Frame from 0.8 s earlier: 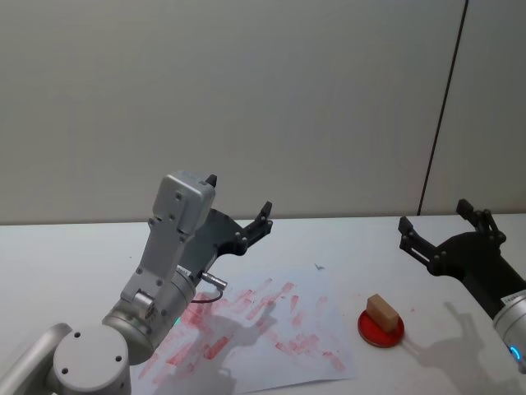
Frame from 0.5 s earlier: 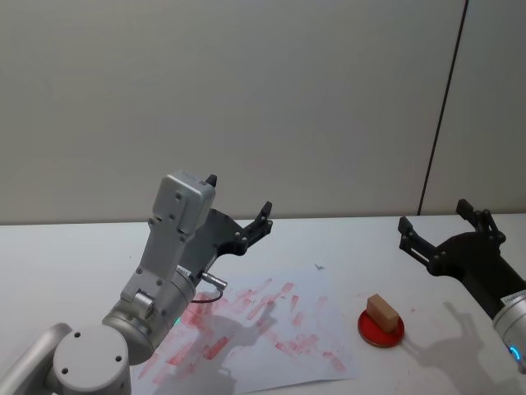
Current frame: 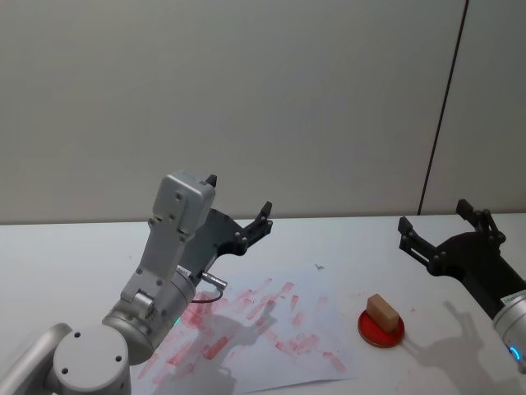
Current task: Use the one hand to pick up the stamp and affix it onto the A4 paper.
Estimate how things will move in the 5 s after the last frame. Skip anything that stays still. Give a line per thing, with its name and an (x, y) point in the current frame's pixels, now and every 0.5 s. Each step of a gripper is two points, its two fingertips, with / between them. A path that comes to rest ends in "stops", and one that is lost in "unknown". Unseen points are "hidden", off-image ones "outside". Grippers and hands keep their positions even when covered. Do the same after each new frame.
wooden stamp: (382, 313) (382, 313) (382, 313) (382, 313) (382, 313) (382, 313) (382, 313) (382, 312) (369, 296) (349, 273) (314, 282)
robot's right gripper: (403, 232)/(458, 214) (404, 233)/(458, 215) (407, 258)/(461, 241) (391, 301)/(443, 281) (369, 315)/(418, 294) (361, 323)/(409, 301) (358, 323)/(400, 304) (366, 319)/(388, 308) (372, 313)/(383, 308) (350, 275)/(361, 270) (298, 280)/(308, 273)

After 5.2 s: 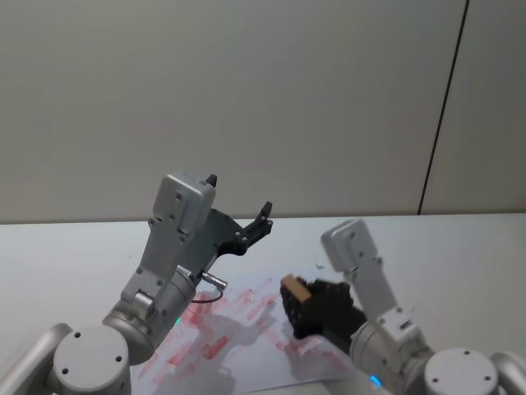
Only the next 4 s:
wooden stamp: (296, 294) (285, 328) (284, 331) (288, 318) (328, 271) (367, 290) (385, 303) (388, 311) (390, 316)
robot's right gripper: (285, 302)/(295, 295) (276, 335)/(285, 328) (276, 342)/(285, 335) (278, 326)/(288, 320) (316, 277)/(327, 273) (369, 296)/(380, 292) (377, 313)/(388, 308) (377, 319)/(390, 313) (367, 326)/(400, 310)

